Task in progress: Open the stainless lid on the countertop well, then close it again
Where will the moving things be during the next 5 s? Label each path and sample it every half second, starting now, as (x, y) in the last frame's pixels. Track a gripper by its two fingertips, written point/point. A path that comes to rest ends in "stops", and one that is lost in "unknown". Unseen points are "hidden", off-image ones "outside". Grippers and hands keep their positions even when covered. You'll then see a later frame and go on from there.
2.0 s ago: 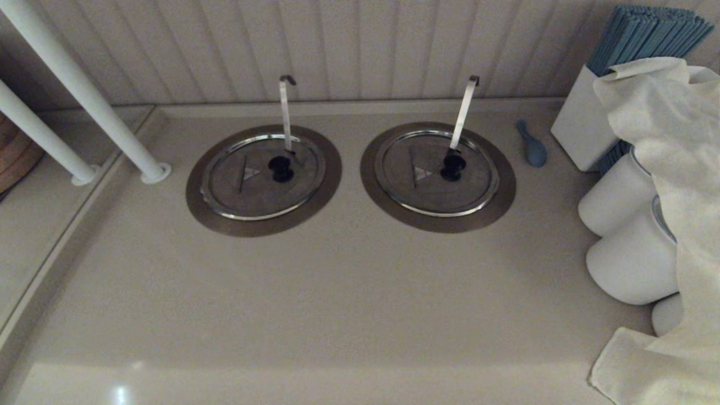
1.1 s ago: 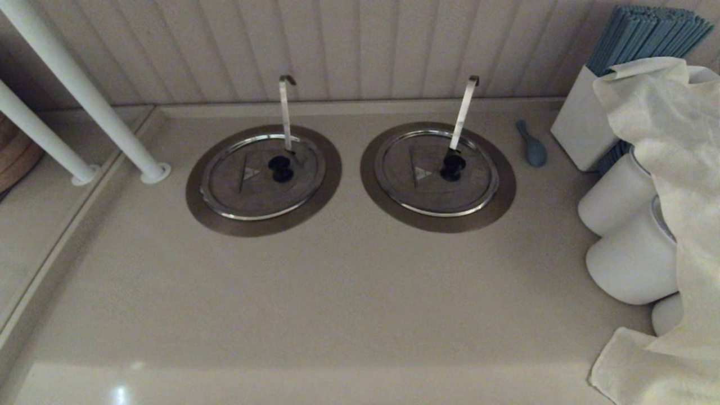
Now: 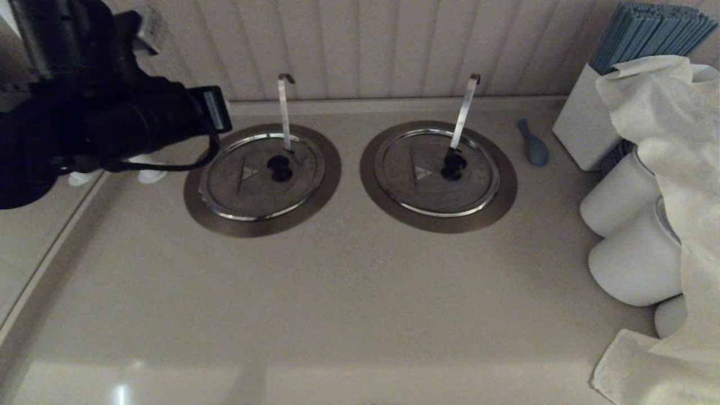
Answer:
robot's left gripper: (220, 106)/(222, 106) (241, 156)/(263, 153) (248, 152)/(287, 145) (257, 169)/(300, 162) (254, 173)/(298, 165) (252, 172)/(297, 165) (247, 163)/(294, 158) (252, 156)/(302, 157) (254, 169)/(302, 167) (246, 167)/(294, 165) (242, 166)/(290, 163)

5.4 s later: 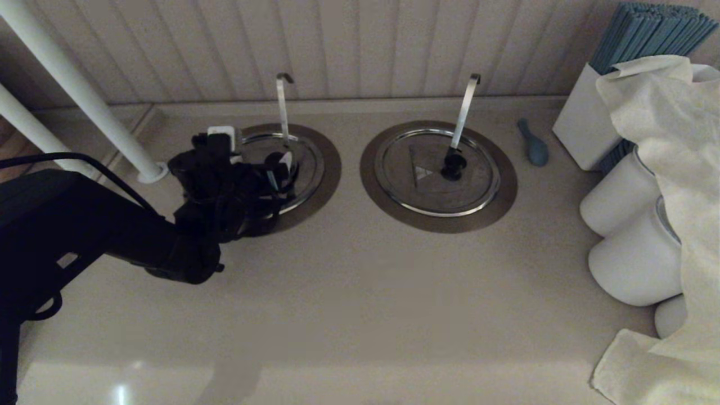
hinged stainless lid with black knob: (267, 169) (262, 165) (249, 161) (237, 159) (253, 165) (270, 171) stops
robot's left gripper: (236, 159)/(285, 155) (226, 151)/(276, 146) (204, 144)/(254, 135) (181, 133)/(233, 123) (142, 117)/(197, 105) (116, 98)/(171, 79) (215, 128)/(264, 114) (238, 153)/(285, 144) (253, 166)/(299, 162) (250, 168)/(296, 165) (243, 165)/(291, 165)

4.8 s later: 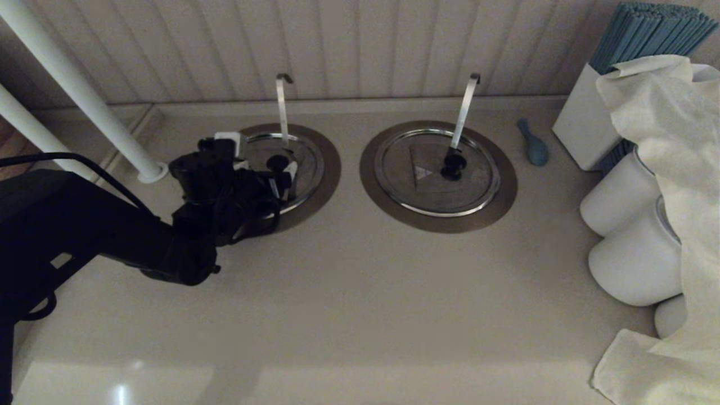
hinged stainless lid with black knob: (270, 171) (269, 171) (263, 167) (253, 162) (241, 160) (247, 163) (270, 171) (270, 171) (270, 171) (268, 170) (260, 167)
robot's left gripper: (244, 167)/(292, 166) (241, 164)/(290, 165) (231, 155)/(280, 155) (203, 142)/(255, 140) (183, 130)/(238, 127) (164, 122)/(221, 119) (173, 124)/(228, 122) (235, 147)/(286, 146) (255, 167)/(303, 171) (240, 164)/(288, 168) (231, 154)/(282, 157)

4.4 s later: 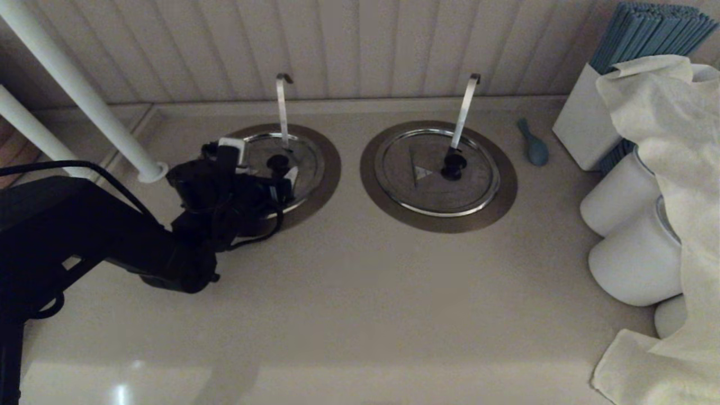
hinged stainless lid with black knob: (270, 171) (262, 168) (254, 164) (246, 161) (237, 159) (228, 158) (215, 158) (205, 163) (204, 171) stops
robot's left gripper: (244, 166)/(292, 171) (233, 155)/(283, 159) (213, 143)/(265, 145) (191, 132)/(246, 133) (168, 121)/(226, 121) (156, 122)/(216, 124) (125, 122)/(186, 125) (69, 105)/(134, 106) (48, 87)/(111, 77) (137, 94)/(190, 82) (196, 85)/(250, 76)

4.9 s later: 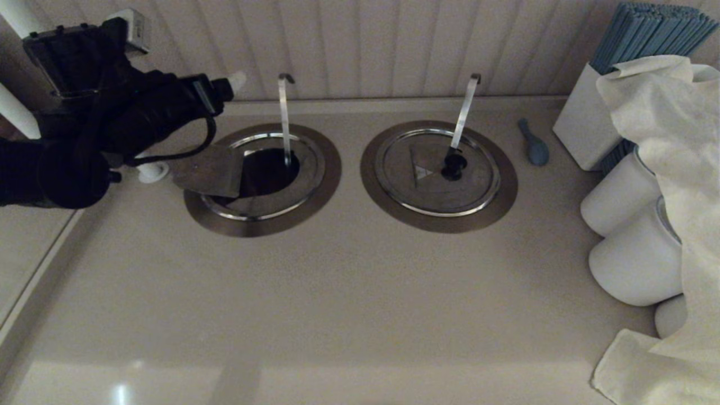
steel ladle with hooked handle: (285, 119) (285, 119) (285, 119) (285, 119) (285, 119) (280, 117) (269, 112) (258, 104) (243, 95) (221, 92) (219, 107)
robot's left gripper: (186, 87)/(239, 77) (231, 102)/(280, 98) (250, 118)/(294, 115) (254, 120)/(297, 117) (263, 126)/(301, 123) (280, 126)/(286, 125) (277, 114)/(284, 113) (270, 105)/(273, 104) (243, 85)/(246, 85) (233, 91)/(236, 90) (225, 104)/(228, 104)

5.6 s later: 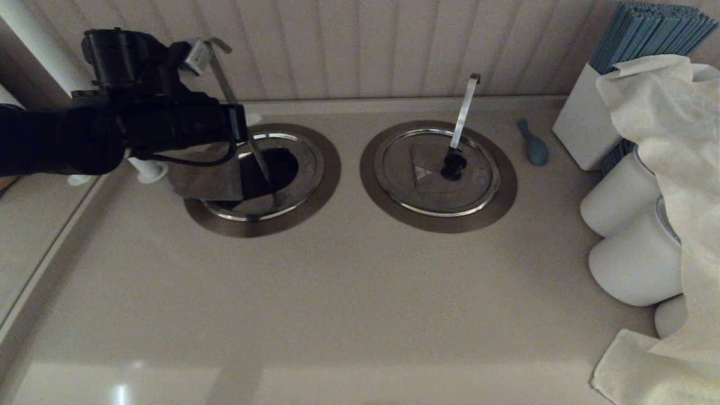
steel ladle with hooked handle: (242, 119) (247, 120) (242, 128) (237, 132) (230, 132) (228, 131) (244, 129) (258, 128) (263, 130) (270, 129) (276, 126)
robot's left gripper: (252, 116)/(255, 116) (259, 111)/(262, 111) (247, 127)/(250, 128) (267, 130)/(269, 130) (249, 115)/(251, 115) (238, 131)/(241, 131) (256, 131)/(259, 131) (271, 131)/(273, 131) (277, 133)/(280, 133) (270, 140)/(288, 141) (264, 137)/(299, 137)

